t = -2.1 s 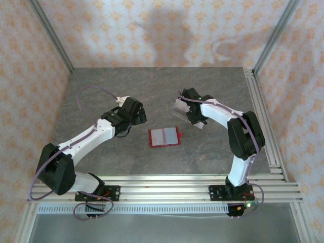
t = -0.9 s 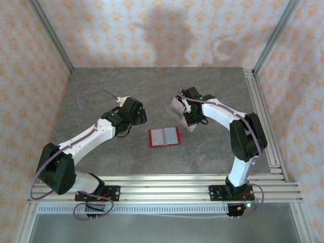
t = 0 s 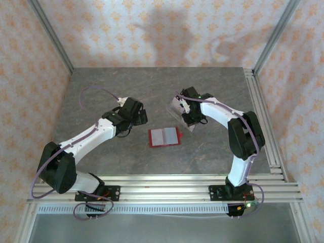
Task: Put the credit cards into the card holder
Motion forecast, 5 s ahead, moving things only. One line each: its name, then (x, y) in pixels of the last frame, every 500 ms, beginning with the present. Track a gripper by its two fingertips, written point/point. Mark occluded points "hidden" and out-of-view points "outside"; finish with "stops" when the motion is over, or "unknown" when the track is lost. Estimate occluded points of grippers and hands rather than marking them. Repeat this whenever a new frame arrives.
pale pink credit card: (190, 121) (187, 118) (184, 114) (179, 117) (173, 128) (168, 130) (167, 133) (166, 134) (165, 135) (164, 135) (162, 135)
robot's left gripper: (123, 119)/(142, 115) (124, 119)/(142, 116) (124, 119)/(142, 116) (126, 124)/(145, 123) (137, 133)/(155, 137) (135, 135)/(152, 139) stops
robot's right gripper: (190, 123)/(191, 122) (190, 122)/(190, 122) (188, 120)/(188, 120) (180, 116)/(180, 116) (175, 133)/(175, 133) (170, 132)/(170, 132) (169, 135)/(169, 135) (168, 135)/(168, 135) (167, 136)/(167, 136) (166, 137)/(166, 137) (163, 137)/(163, 137)

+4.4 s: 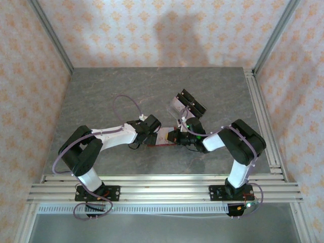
pale pink credit card: (164, 135) (162, 135) (161, 135) (160, 135) (160, 135) (158, 135) (153, 135) (155, 135) stops
robot's left gripper: (133, 134)/(150, 138) (133, 134)/(150, 138) (133, 135)/(150, 138) (128, 131)/(146, 131) (123, 134)/(141, 134) (124, 137)/(141, 137) stops
robot's right gripper: (166, 137)/(166, 137) (163, 137)/(163, 137) (160, 136)/(163, 137) (164, 131)/(168, 132) (167, 136)/(167, 136) (164, 135)/(164, 135) (158, 135)/(158, 135) (164, 135)/(164, 135) (166, 133)/(166, 133) (164, 134)/(164, 134) (163, 135)/(163, 135)

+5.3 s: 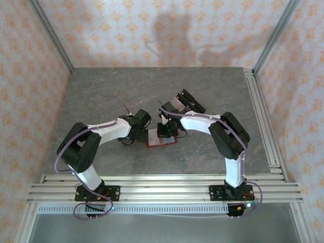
robot's right gripper: (159, 136)/(159, 136) (161, 128)/(166, 128) (172, 143)/(178, 144) (170, 140)/(175, 141) (169, 140)/(173, 140) (169, 138)/(173, 139) (170, 139)/(174, 140) (171, 141)/(174, 142) (171, 141)/(173, 142) (171, 140)/(171, 140) (160, 135)/(160, 135)

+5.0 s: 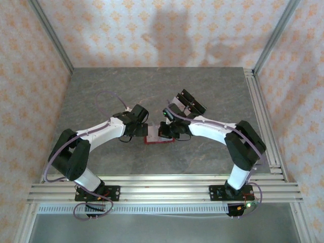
pale pink credit card: hidden hidden hidden (191, 119) (190, 119) (189, 119) (188, 119) (186, 117) (183, 114) (179, 113) (168, 124)
robot's left gripper: (124, 131)/(142, 131) (121, 129)/(140, 128) (129, 129)/(147, 129) (131, 133)/(148, 134) (131, 133)/(148, 134) (130, 133)/(148, 134) (130, 133)/(148, 134) (130, 133)/(148, 134) (130, 132)/(148, 133) (129, 128)/(147, 129) (132, 129)/(150, 130)
robot's right gripper: (160, 135)/(160, 135) (150, 136)/(156, 138) (174, 117)/(180, 118) (187, 114)/(194, 113) (188, 115)/(194, 114) (189, 116)/(192, 115) (188, 116)/(191, 115) (190, 116)/(190, 116) (188, 114)/(188, 114) (181, 109)/(181, 109) (171, 126)/(171, 126)

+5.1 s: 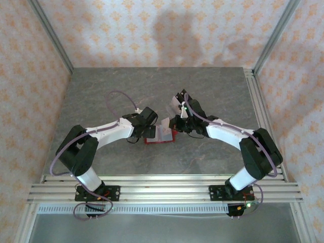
pale pink credit card: (166, 126) (164, 128) (163, 130) (161, 131) (161, 132) (162, 134) (163, 135) (162, 134) (160, 131) stops
robot's left gripper: (132, 130)/(150, 132) (130, 133)/(147, 135) (129, 133)/(146, 135) (129, 134)/(146, 135) (128, 134)/(146, 135) (128, 133)/(145, 135) (126, 135)/(144, 136) stops
robot's right gripper: (169, 126)/(169, 126) (167, 128)/(167, 128) (166, 129)/(166, 129) (165, 130)/(165, 130) (164, 131)/(164, 131) (165, 133)/(165, 133) (168, 135)/(168, 135) (168, 134)/(168, 134) (163, 130)/(163, 130) stops

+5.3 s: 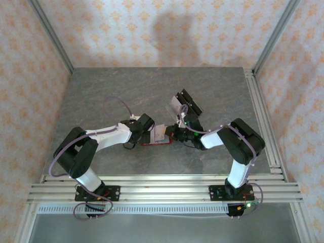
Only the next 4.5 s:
pale pink credit card: (159, 133) (159, 134) (158, 134) (157, 135) (156, 135) (156, 135) (154, 135) stops
robot's left gripper: (126, 136)/(144, 137) (126, 136)/(144, 137) (126, 136)/(144, 137) (126, 136)/(144, 137) (126, 136)/(144, 137) (117, 134)/(135, 133) (117, 137)/(134, 136) (118, 137)/(136, 137) (116, 136)/(134, 135) (114, 137)/(132, 137)
robot's right gripper: (164, 132)/(164, 132) (163, 133)/(163, 133) (163, 134)/(163, 134) (162, 134)/(162, 134) (160, 134)/(160, 134) (160, 135)/(160, 135) (158, 135)/(158, 135) (153, 134)/(156, 135) (158, 130)/(160, 130) (159, 136)/(159, 136)

